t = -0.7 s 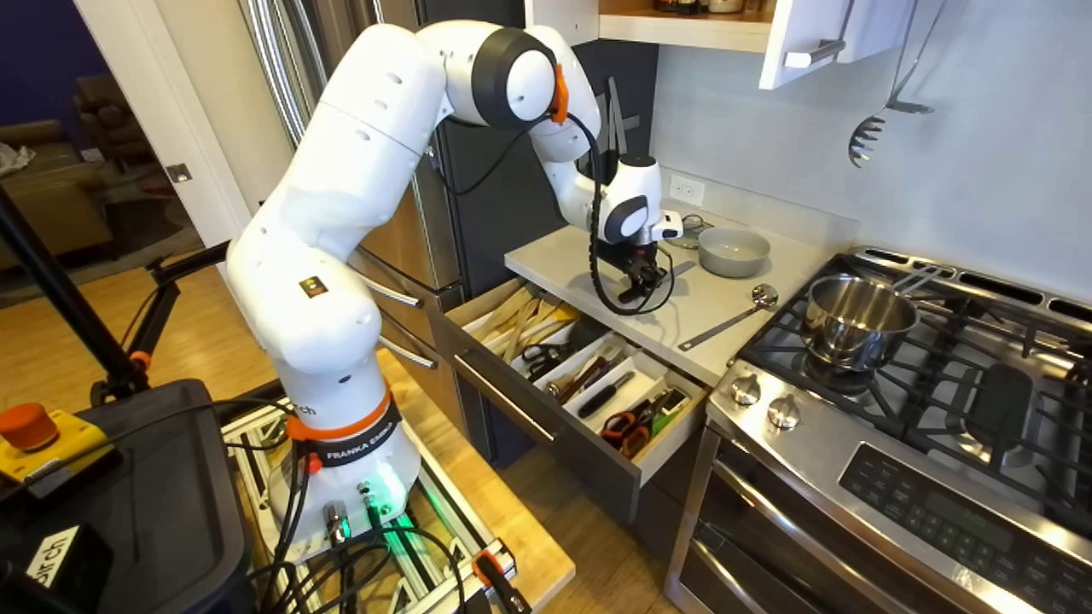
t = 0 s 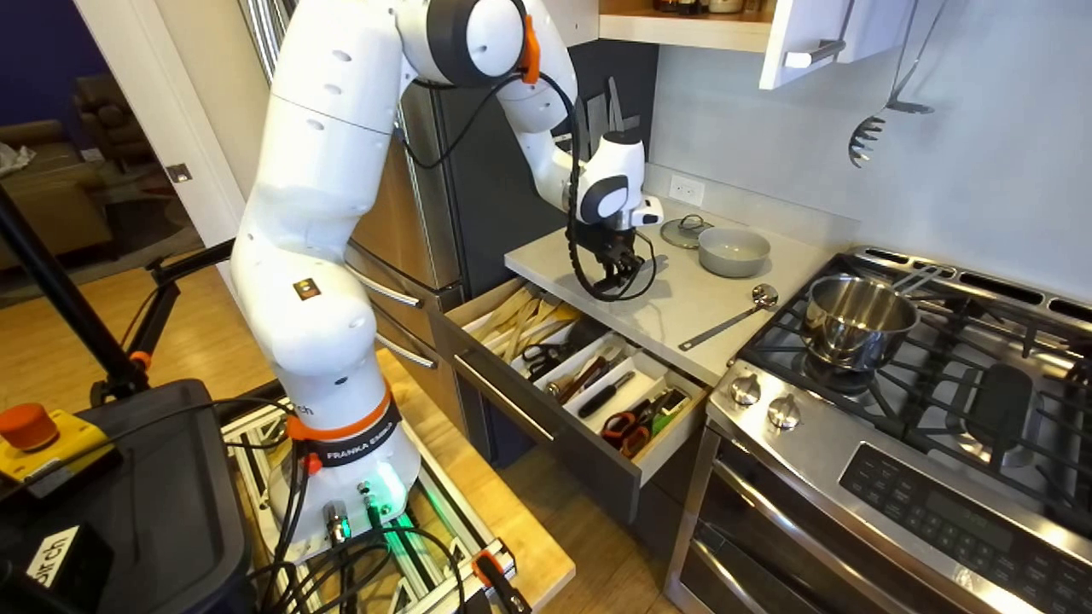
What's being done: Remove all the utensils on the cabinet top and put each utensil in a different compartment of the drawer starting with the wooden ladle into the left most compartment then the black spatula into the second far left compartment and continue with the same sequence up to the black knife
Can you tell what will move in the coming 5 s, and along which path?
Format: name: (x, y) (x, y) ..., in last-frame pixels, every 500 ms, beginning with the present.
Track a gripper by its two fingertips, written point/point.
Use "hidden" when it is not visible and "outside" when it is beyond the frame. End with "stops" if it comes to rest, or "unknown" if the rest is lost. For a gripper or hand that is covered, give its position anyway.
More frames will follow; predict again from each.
black knife: (623, 275) (593, 289) (563, 304) (537, 319) (563, 342) (582, 361) (598, 379) (604, 389) stops
gripper: (622, 285)/(612, 280) (584, 292)/(574, 285) (544, 311)/(534, 302) (538, 337)/(528, 328) (572, 359)/(560, 351) (589, 376)/(578, 368) (598, 387)/(588, 379) (600, 393)/(589, 385) (601, 401)/(590, 393) (603, 404)/(592, 396) (624, 390)/(596, 370)

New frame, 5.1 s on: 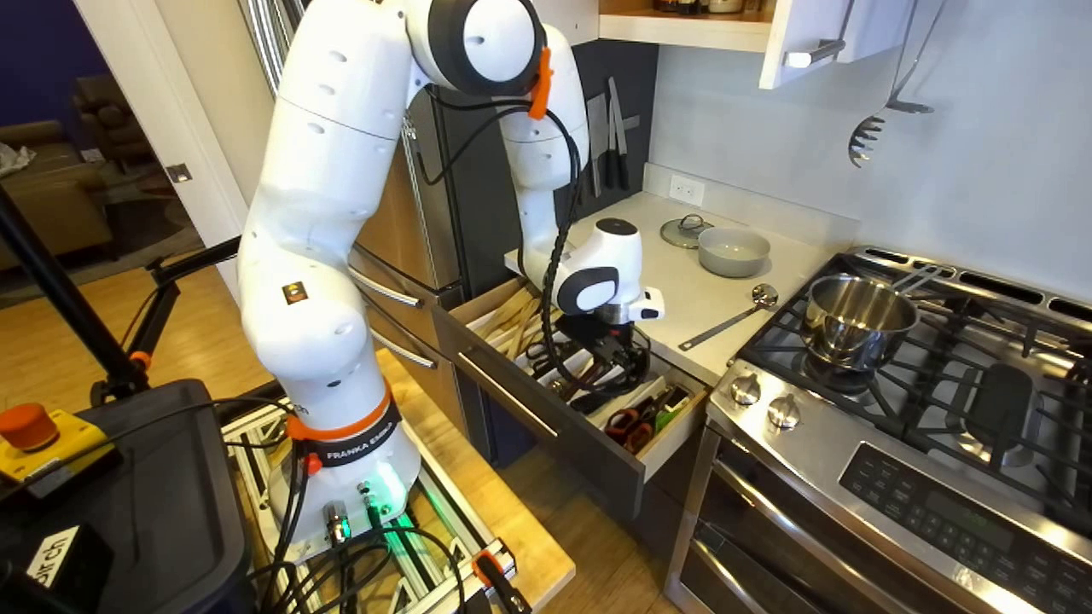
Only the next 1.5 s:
gripper: (628, 384)/(598, 364) (634, 348)/(602, 328) (626, 306)/(594, 285) (614, 273)/(583, 253)

